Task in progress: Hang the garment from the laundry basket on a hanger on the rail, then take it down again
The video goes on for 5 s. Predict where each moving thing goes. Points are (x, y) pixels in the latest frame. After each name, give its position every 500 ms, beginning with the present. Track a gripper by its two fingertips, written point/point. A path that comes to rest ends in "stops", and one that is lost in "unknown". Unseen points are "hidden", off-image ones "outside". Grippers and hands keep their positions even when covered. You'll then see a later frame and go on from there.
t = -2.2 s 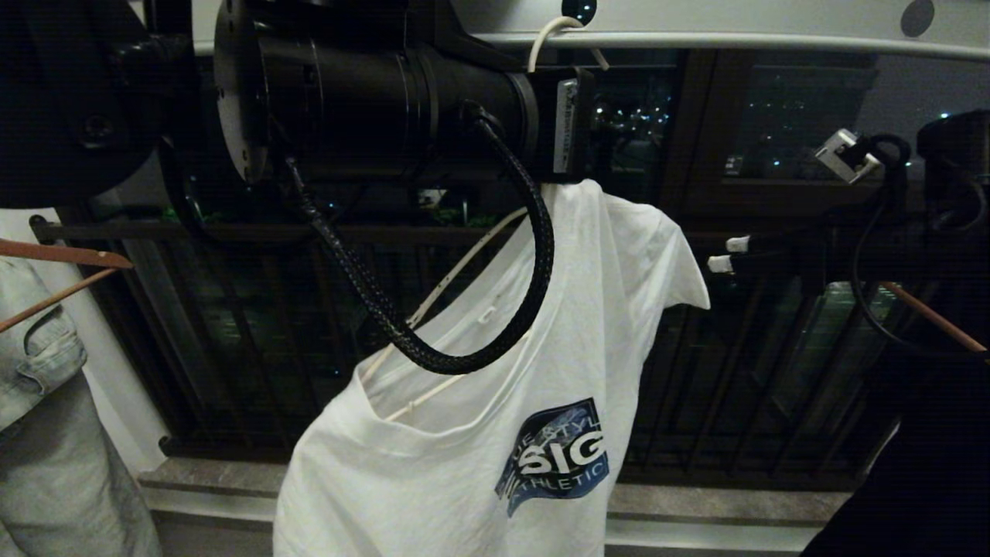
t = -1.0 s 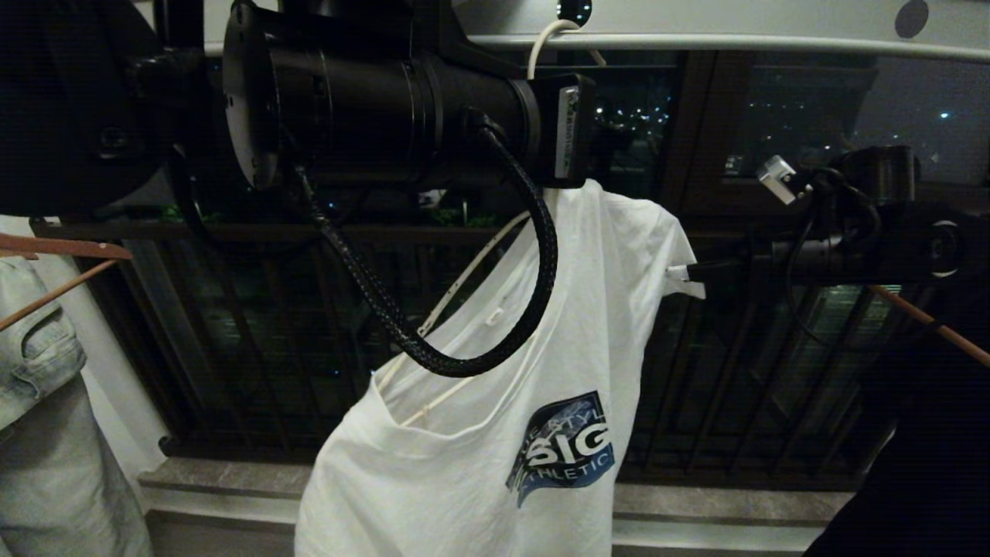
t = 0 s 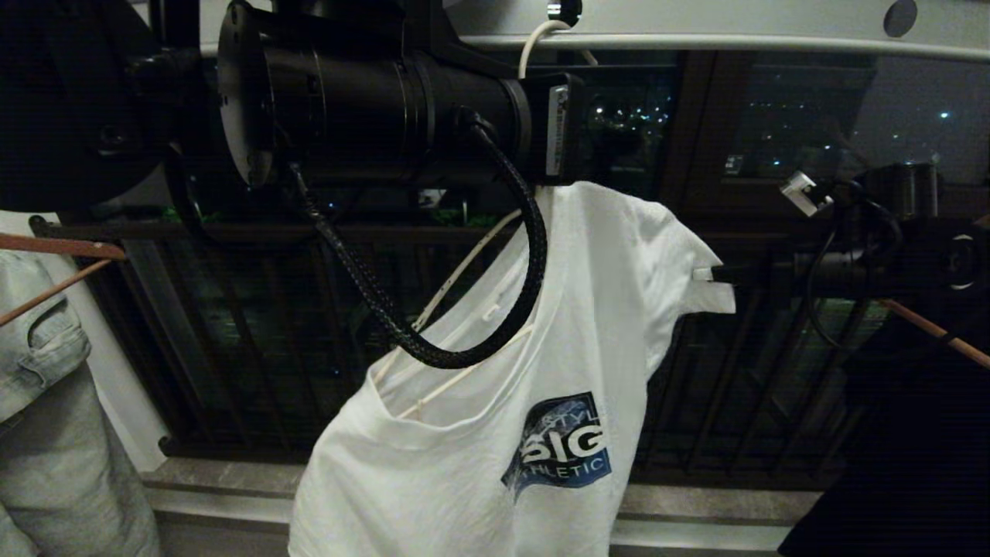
white T-shirt with blue logo: (504, 413) (509, 413) (504, 416) (493, 416) (484, 417) (483, 419) (485, 420) (492, 417) stops
robot's left gripper: (567, 145)/(576, 144) (567, 145)/(577, 145) (564, 143)/(574, 143) (558, 141)/(568, 141) (555, 139)/(564, 139) (555, 141)/(565, 141) (554, 140)/(563, 139) (551, 142)/(560, 142) (546, 155)/(555, 155) (549, 162)/(558, 163) (550, 166)/(559, 166)
robot's right gripper: (691, 274)/(691, 274) (704, 287)/(704, 287) (709, 311)/(709, 310) (705, 334)/(706, 334) (701, 350)/(702, 349) (708, 360)/(709, 359) (708, 365)/(709, 365) (716, 362)/(725, 354) (755, 307)/(768, 297) (764, 291)/(766, 288) (779, 312)/(779, 312)

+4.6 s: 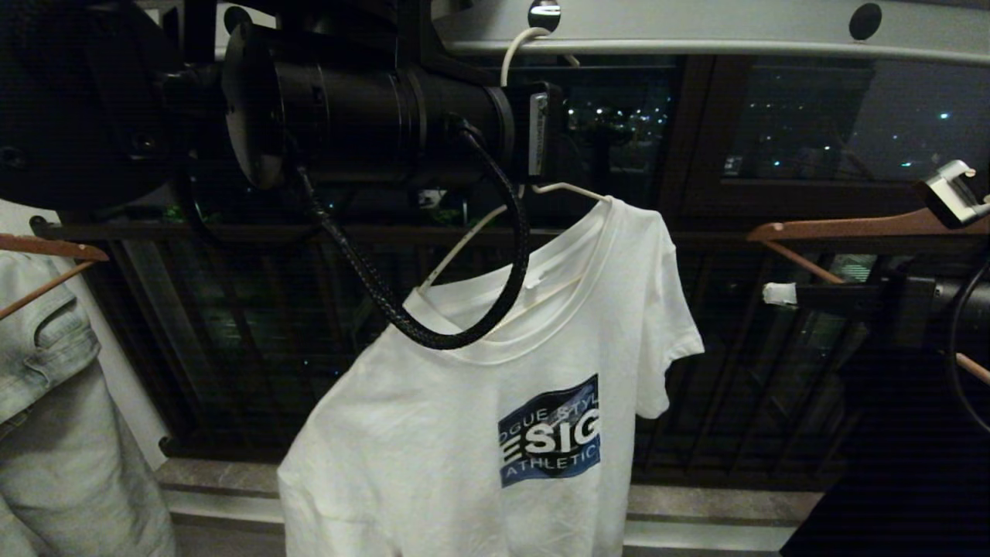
white T-shirt with blue logo: (492, 413) (495, 413) (501, 410) (506, 410) (536, 424) (561, 444) (521, 452) (469, 440) (495, 429) (527, 418) (531, 429)
white wire hanger: (507, 268) (513, 268) (522, 265) (550, 257) (576, 268) (596, 284) (558, 297) (508, 284) (531, 273) (559, 262) (575, 268)
robot's left gripper: (548, 162)/(557, 163) (550, 168)/(559, 168) (544, 186)/(567, 187) (511, 177)/(586, 179) (440, 166)/(537, 162) (370, 190)/(380, 190) (206, 260)/(209, 260) outside outside outside outside
robot's right gripper: (763, 295)/(763, 294) (789, 314)/(789, 314) (812, 309)/(812, 308) (805, 298)/(804, 298) (808, 292)/(808, 291) (822, 293)/(821, 292) (893, 295)/(893, 295) outside outside outside outside

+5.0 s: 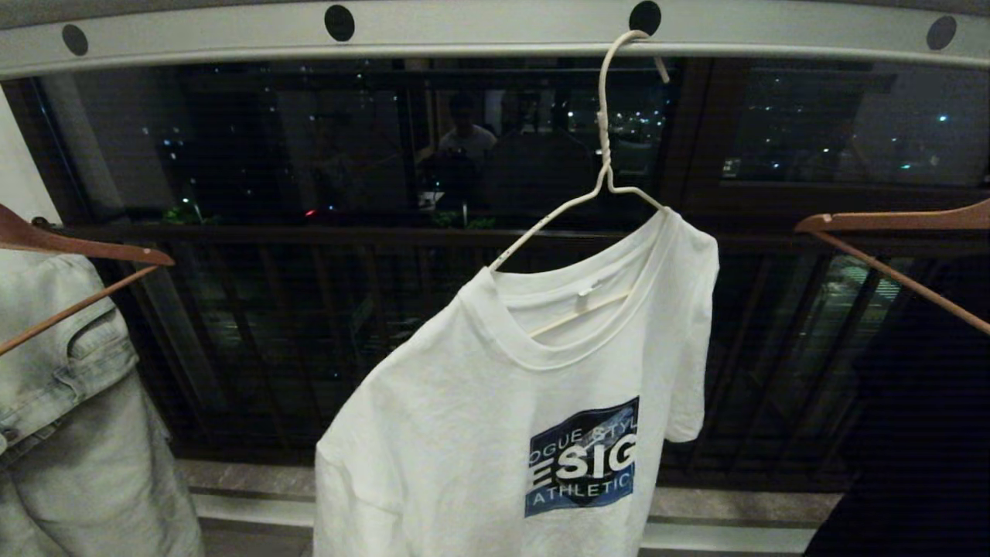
white T-shirt with blue logo: (531, 429) (535, 440) (515, 440) (483, 433) (503, 421) (521, 427) (539, 434) (529, 443) (509, 442) (489, 429) (512, 416)
white wire hanger: (575, 268) (571, 284) (553, 284) (529, 277) (538, 268) (559, 273) (579, 278) (563, 288) (545, 290) (530, 276) (551, 265)
robot's left gripper: outside outside outside outside outside outside outside (105, 223)/(107, 225) (388, 148)/(402, 148) (486, 165)/(555, 159) (529, 156)/(624, 158)

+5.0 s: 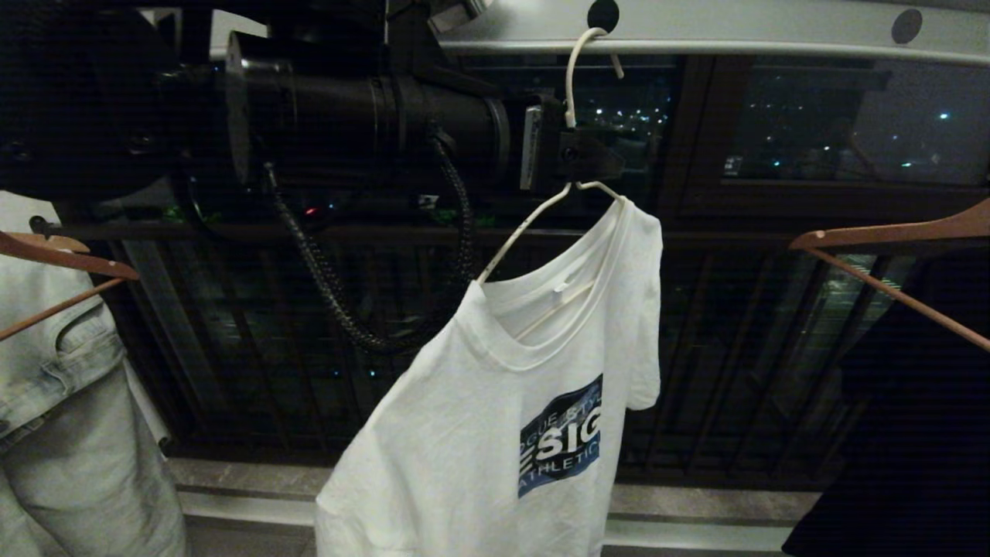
white T-shirt with blue logo: (512, 416) (538, 405) (531, 401) (534, 399) (529, 398) (526, 399) (520, 401) (523, 399) (534, 395) (537, 393) (527, 393)
white wire hanger: (551, 265) (581, 252) (571, 241) (573, 240) (564, 238) (558, 238) (551, 239) (551, 238) (555, 238) (553, 236) (541, 233)
robot's left gripper: (529, 156)/(624, 158) (565, 172)/(628, 178) (610, 166)/(615, 166) (607, 165)/(612, 165) (602, 153)/(608, 154) (598, 151)/(604, 152) (590, 160)/(596, 161) (587, 163)/(593, 164) (590, 146)/(596, 147) (583, 154)/(589, 154) (576, 142)/(582, 143)

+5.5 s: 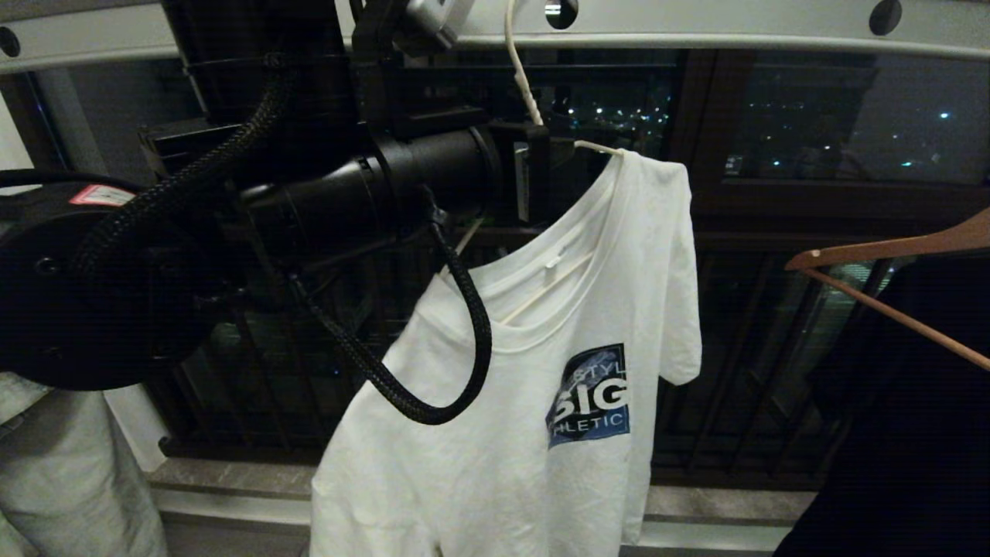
white T-shirt with blue logo: (518, 393) (506, 393) (464, 413) (475, 426) (485, 439) (495, 451) (495, 446) (495, 442) stops
white wire hanger: (531, 231) (517, 228) (472, 243) (481, 271) (491, 299) (500, 325) (499, 320) (498, 315) stops
robot's left gripper: (563, 129)/(569, 129) (550, 123)/(556, 124) (508, 134)/(514, 135) (487, 195)/(493, 196) (500, 248)/(505, 248) (514, 267)/(518, 268) (507, 263)/(511, 264) (507, 260)/(511, 260) stops
robot's right gripper: outside outside outside outside (860, 426)/(860, 425) (683, 376)/(683, 375) (561, 322)/(598, 310) (530, 321)/(588, 305) (526, 310)/(590, 294) (538, 298)/(603, 285) (540, 296)/(604, 284)

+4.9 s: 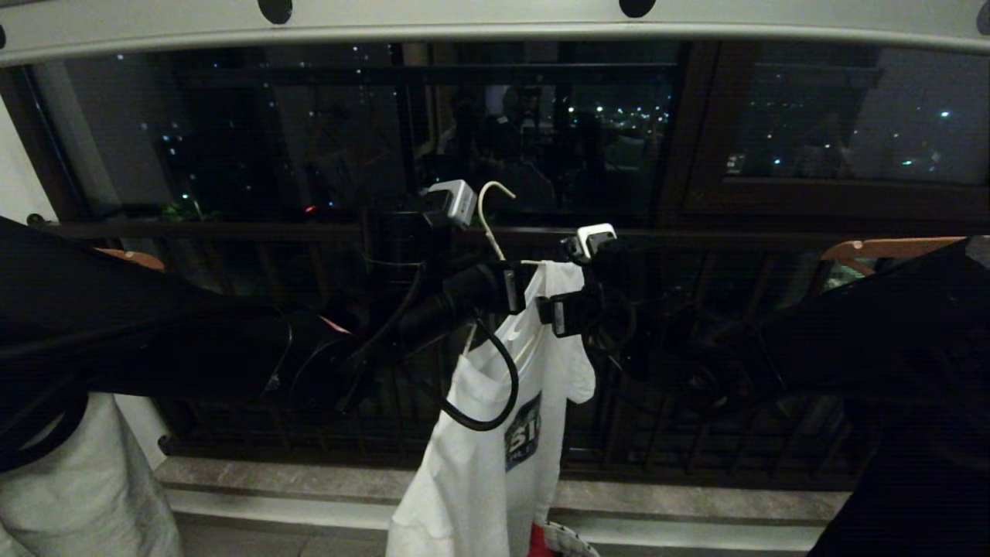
white T-shirt with blue logo: (493, 433) (502, 435) (515, 431) (525, 429) (524, 427) (540, 426) (551, 428) (536, 449) (546, 446) (556, 473) (552, 495)
white wire hanger: (503, 313) (506, 313) (517, 316) (528, 320) (531, 320) (542, 325) (544, 313) (528, 294) (501, 290) (479, 311) (469, 326)
robot's left gripper: (513, 258)/(517, 258) (512, 258)/(516, 258) (516, 268)/(520, 269) (523, 276)/(527, 276) (524, 275)/(528, 275) (530, 284)/(535, 284) (531, 283)/(536, 283) (520, 268)/(524, 268) (494, 252)/(498, 252) (474, 262)/(478, 262) (465, 274)/(469, 274)
robot's right gripper: (537, 299)/(603, 286) (562, 287)/(596, 282) (598, 260)/(599, 260) (616, 257)/(617, 257) (621, 262)/(622, 262) (626, 252)/(627, 252) (627, 258)/(629, 258) (581, 295)/(582, 295) (555, 310)/(556, 310) (558, 359)/(559, 358) (558, 384)/(558, 384)

